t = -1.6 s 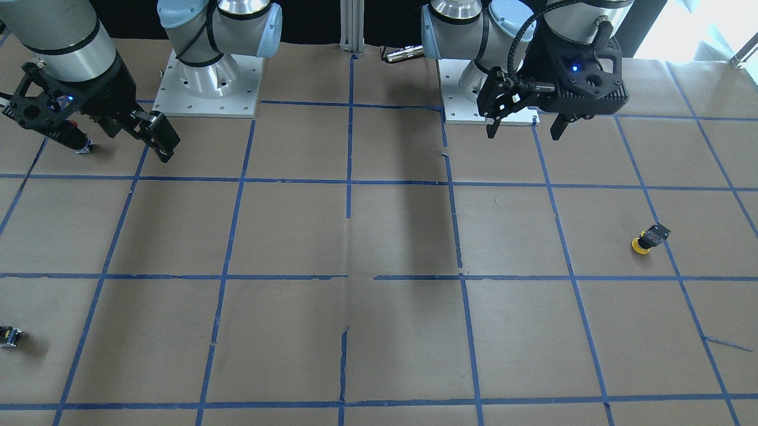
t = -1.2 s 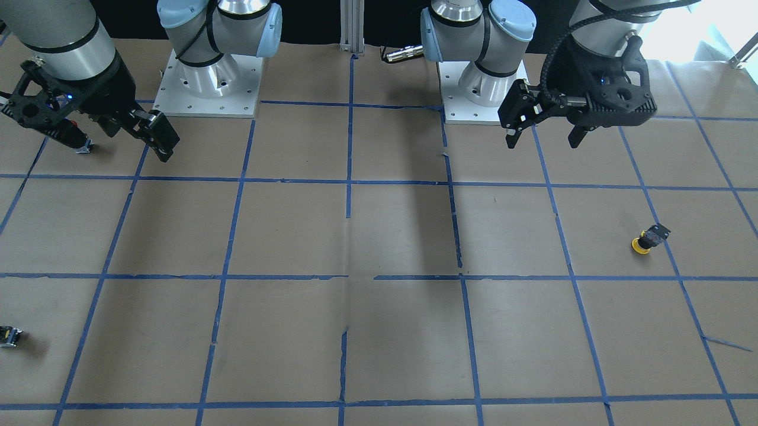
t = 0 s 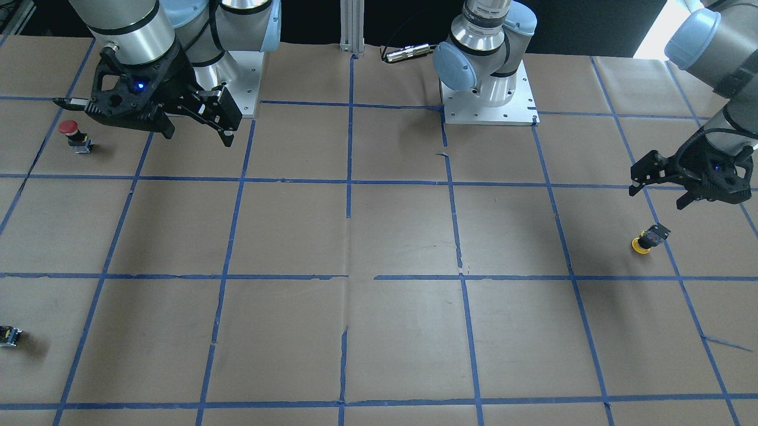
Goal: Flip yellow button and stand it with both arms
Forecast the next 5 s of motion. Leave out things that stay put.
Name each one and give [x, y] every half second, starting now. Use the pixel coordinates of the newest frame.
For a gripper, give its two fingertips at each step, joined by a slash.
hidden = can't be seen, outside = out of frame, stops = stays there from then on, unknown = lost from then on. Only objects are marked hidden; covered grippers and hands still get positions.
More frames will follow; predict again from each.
yellow push button: [650, 239] [650, 239] [650, 239] [650, 239] [647, 238] [633, 233] [620, 228] [539, 198] [486, 170] [410, 133] [348, 106]
robot's left gripper: [675, 206]/[631, 194] [685, 237]/[644, 217] [671, 250]/[634, 227] [666, 249]/[637, 229] [667, 248]/[639, 229] [659, 246]/[644, 234] [633, 235]/[617, 223] [548, 203]/[535, 190] [463, 161]/[456, 145] [376, 126]/[375, 106] [336, 107]/[337, 85]
robot's right gripper: [227, 143]/[173, 136] [228, 143]/[173, 137] [228, 146]/[174, 138] [206, 156]/[154, 143] [204, 179]/[157, 163] [206, 203]/[160, 186] [207, 208]/[161, 191] [205, 207]/[160, 190] [190, 213]/[150, 193] [199, 218]/[185, 190] [219, 170]/[220, 139]

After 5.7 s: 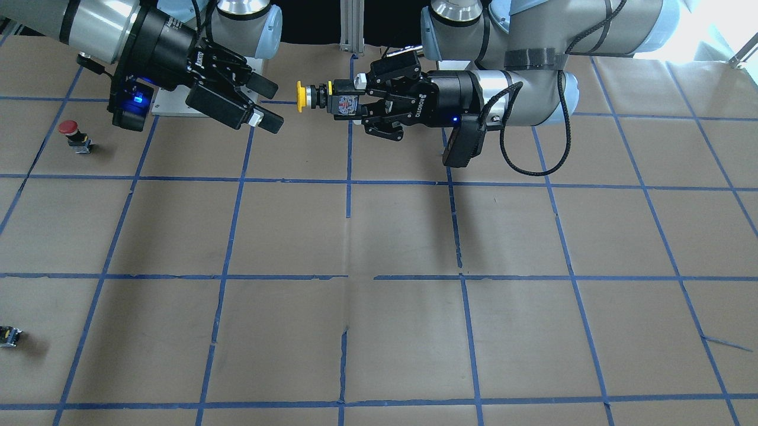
yellow push button: [329, 101] [328, 101] [328, 101] [328, 101] [327, 101] [323, 103] [283, 124] [210, 147] [137, 170] [93, 188] [72, 203]
robot's left gripper: [332, 110]/[333, 88] [331, 110]/[332, 88] [331, 111]/[332, 89] [331, 112]/[332, 90] [331, 111]/[332, 89] [334, 118]/[336, 83] [351, 127]/[348, 80] [399, 161]/[383, 124] [456, 186]/[421, 163] [525, 169]/[472, 160] [547, 153]/[490, 152]
robot's right gripper: [282, 124]/[277, 93] [292, 118]/[287, 87] [299, 119]/[293, 87] [305, 119]/[298, 89] [310, 114]/[306, 99] [306, 116]/[303, 101] [261, 140]/[260, 126] [192, 162]/[183, 156] [136, 170]/[116, 174] [85, 181]/[65, 193] [57, 194]/[39, 209]

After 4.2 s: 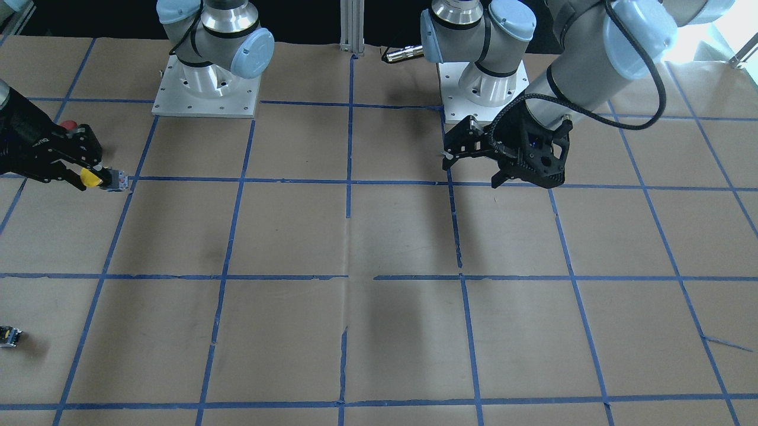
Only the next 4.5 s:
yellow push button: [105, 180] [84, 195] [62, 209] [43, 223] stops
robot's left gripper: [489, 183]/[445, 166] [539, 159]/[483, 155] [546, 154]/[489, 154] [545, 157]/[488, 156] [547, 156]/[490, 156] [548, 157]/[491, 157] stops
robot's right gripper: [109, 178]/[88, 185] [71, 183]/[51, 196] [48, 204]/[31, 219] [44, 211]/[29, 227] [43, 211]/[26, 228] [44, 199]/[13, 229] [28, 178]/outside [27, 159]/outside [86, 162]/[41, 149] [167, 134]/[113, 120]

